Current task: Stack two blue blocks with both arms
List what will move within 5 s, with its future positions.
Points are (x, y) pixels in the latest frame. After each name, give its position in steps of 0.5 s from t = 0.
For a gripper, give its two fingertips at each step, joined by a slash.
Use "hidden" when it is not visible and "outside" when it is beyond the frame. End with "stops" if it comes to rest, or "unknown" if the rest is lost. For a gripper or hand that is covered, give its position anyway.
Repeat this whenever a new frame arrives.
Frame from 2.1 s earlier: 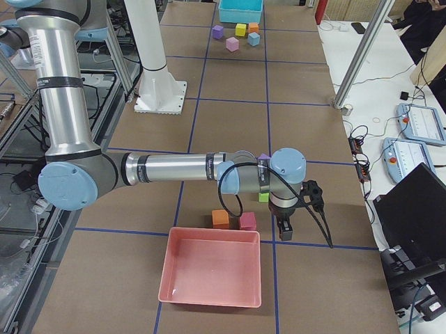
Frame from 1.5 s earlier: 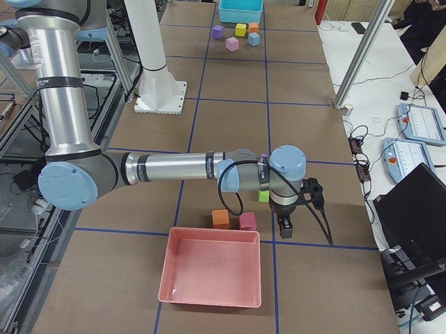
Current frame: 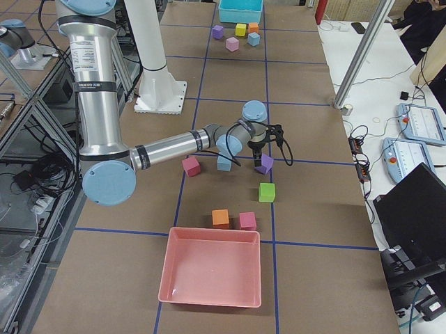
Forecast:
robot's right gripper: (257, 147)/(258, 165) (241, 148)/(242, 165) (233, 150)/(232, 166) (226, 155)/(224, 172) (227, 150)/(224, 166) (225, 151)/(223, 166) (221, 151)/(220, 166) (221, 152)/(219, 166) (223, 153)/(222, 168) (226, 152)/(226, 167) (227, 153)/(227, 167)

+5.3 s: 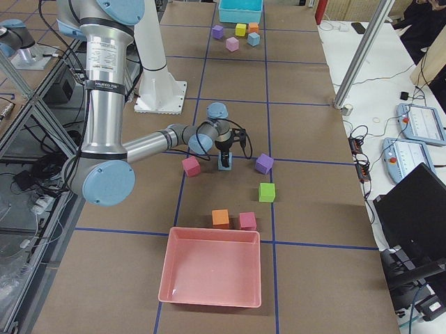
light blue block: (224, 162) (226, 158) (235, 136) (243, 115) (244, 107) (245, 101) (245, 97) stops
robot's right gripper: (228, 155)/(227, 166) (227, 156)/(227, 166) (237, 141)/(236, 151) (245, 112)/(245, 121) (248, 97)/(247, 104) (249, 93)/(248, 101) (246, 94)/(246, 101) (244, 92)/(244, 99) (244, 91)/(244, 100) (247, 90)/(247, 100) (271, 100)/(273, 113)

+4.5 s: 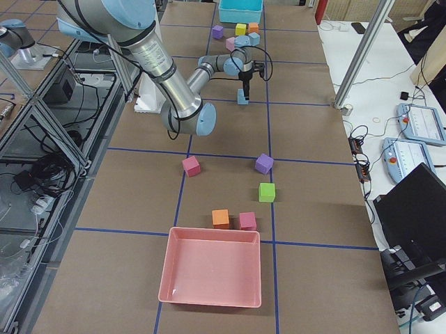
robot's left gripper: outside outside (268, 2)/(260, 7) (266, 19)/(257, 23) (266, 27)/(256, 31) (263, 31)/(254, 35) (261, 32)/(252, 35) (259, 34)/(250, 38) (257, 37)/(248, 40) stops
robot's right gripper: (247, 90)/(247, 100) (271, 100)/(273, 113) (291, 131)/(298, 147) (296, 171)/(302, 191) (282, 205)/(286, 231) (268, 218)/(270, 244) (264, 218)/(266, 245) (265, 217)/(267, 244) stops

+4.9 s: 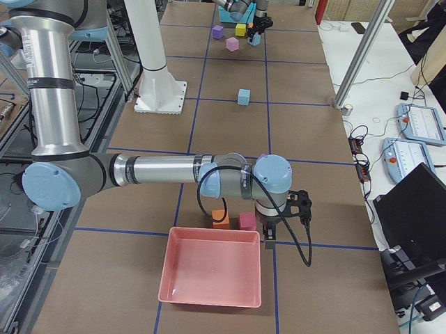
light blue block: (254, 39) (255, 39) (255, 42) (251, 52) (249, 61) (246, 71) (245, 78) (245, 80) (245, 83) stops
robot's left gripper: (257, 39)/(249, 42) (256, 40)/(250, 42) (258, 40)/(253, 42) (254, 48)/(252, 51) (245, 63)/(245, 67) (242, 73)/(242, 78) (248, 79)/(246, 84) (248, 81)/(246, 87) (246, 83)/(244, 88) stops

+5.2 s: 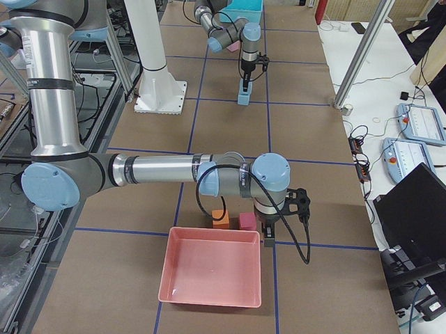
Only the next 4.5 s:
robot's left gripper: (246, 85)/(244, 91) (244, 86)/(243, 92) (244, 87)/(242, 93) (243, 87)/(241, 93) (243, 85)/(241, 93) (251, 67)/(248, 74) (264, 25)/(260, 30) (265, 0)/(261, 6) outside outside

